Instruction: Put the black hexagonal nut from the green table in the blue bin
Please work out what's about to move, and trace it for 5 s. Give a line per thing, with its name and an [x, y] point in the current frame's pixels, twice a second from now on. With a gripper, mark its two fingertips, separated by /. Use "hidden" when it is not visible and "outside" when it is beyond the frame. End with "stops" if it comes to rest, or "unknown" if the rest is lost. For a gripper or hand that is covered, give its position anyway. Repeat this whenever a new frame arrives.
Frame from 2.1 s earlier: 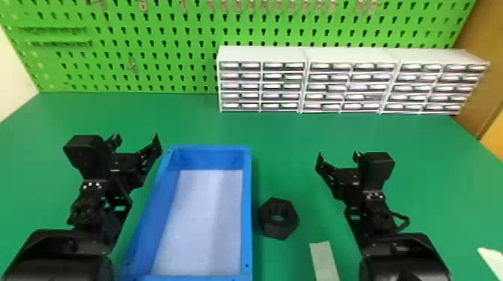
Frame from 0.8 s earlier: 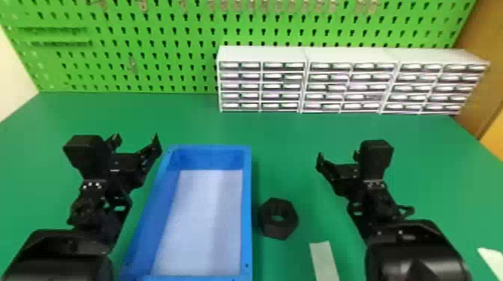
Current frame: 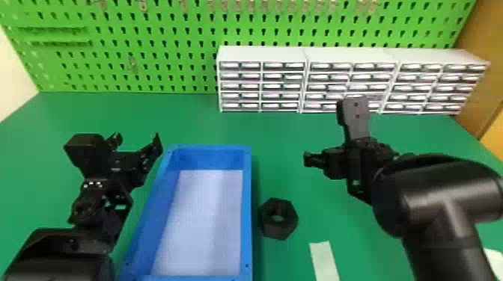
black hexagonal nut: [278, 218] [278, 218] [278, 218] [278, 218] [278, 218] [278, 218] [280, 217] [282, 212] [287, 190] [285, 163] [251, 157]
robot's right gripper: [309, 155]/[341, 149] [295, 172]/[326, 163] [276, 192]/[305, 180] [275, 202]/[303, 189] [275, 209]/[303, 197] [279, 211]/[301, 201] [284, 211]/[293, 207] [287, 208]/[294, 204] [296, 186]/[302, 183] [296, 157]/[302, 154] [259, 148]/[265, 143]

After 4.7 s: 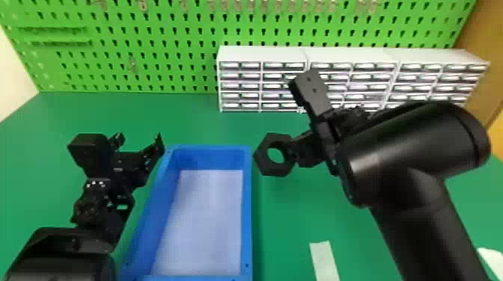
black hexagonal nut: [275, 155] [235, 158] [212, 178] [197, 198] [196, 209] [195, 214] stops
robot's right gripper: [284, 149]/[291, 146] [244, 149]/[250, 145] [211, 169]/[217, 164] [203, 186]/[208, 181] [203, 201]/[207, 196] [202, 205]/[207, 199] [199, 210]/[217, 191] [201, 202]/[220, 182] [208, 166]/[228, 148] [226, 136]/[248, 121] [262, 107]/[286, 97]

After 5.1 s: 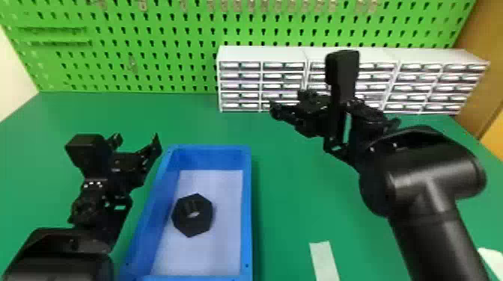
robot's right gripper: [270, 102]/[295, 94] [293, 104]/[320, 99] [304, 115]/[330, 114] [308, 128]/[335, 128] [314, 130]/[341, 130] [315, 134]/[342, 134] [317, 137]/[344, 138] stops

